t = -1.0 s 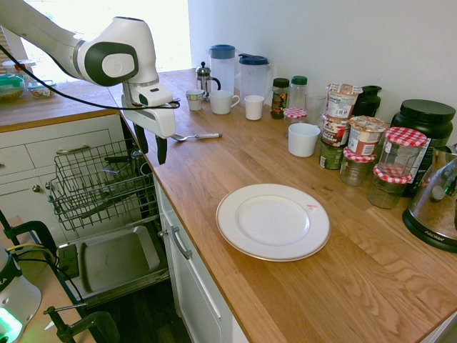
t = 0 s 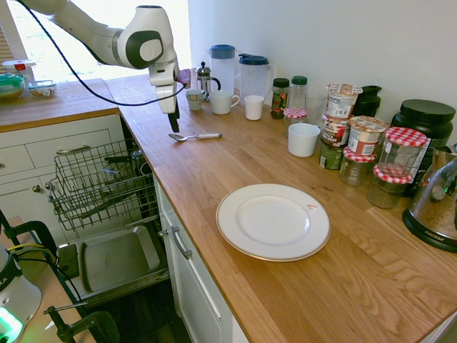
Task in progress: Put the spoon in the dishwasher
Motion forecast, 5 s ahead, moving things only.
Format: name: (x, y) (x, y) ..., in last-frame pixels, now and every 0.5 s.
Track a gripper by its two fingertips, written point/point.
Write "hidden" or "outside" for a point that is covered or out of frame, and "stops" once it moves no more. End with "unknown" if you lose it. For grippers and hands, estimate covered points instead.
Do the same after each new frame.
metal spoon with white handle: (196, 136) (196, 136) (196, 136) (196, 136) (196, 136) (196, 136) (198, 136) (180, 106) (143, 112) (108, 129) (92, 162)
gripper: (179, 131)/(181, 119) (186, 131)/(191, 121) (191, 138)/(196, 129) (192, 140)/(198, 131) (191, 140)/(196, 132) (193, 138)/(195, 134) (194, 136)/(194, 135) (177, 106)/(177, 105) (145, 107)/(145, 107) (102, 129)/(102, 129) (87, 165)/(87, 164)

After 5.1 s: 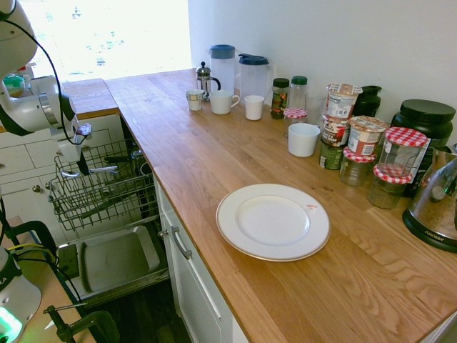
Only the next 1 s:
metal spoon with white handle: (89, 171) (93, 188) (96, 195)
gripper: (86, 172)/(86, 171) (91, 190)/(92, 190) (94, 196)/(94, 196)

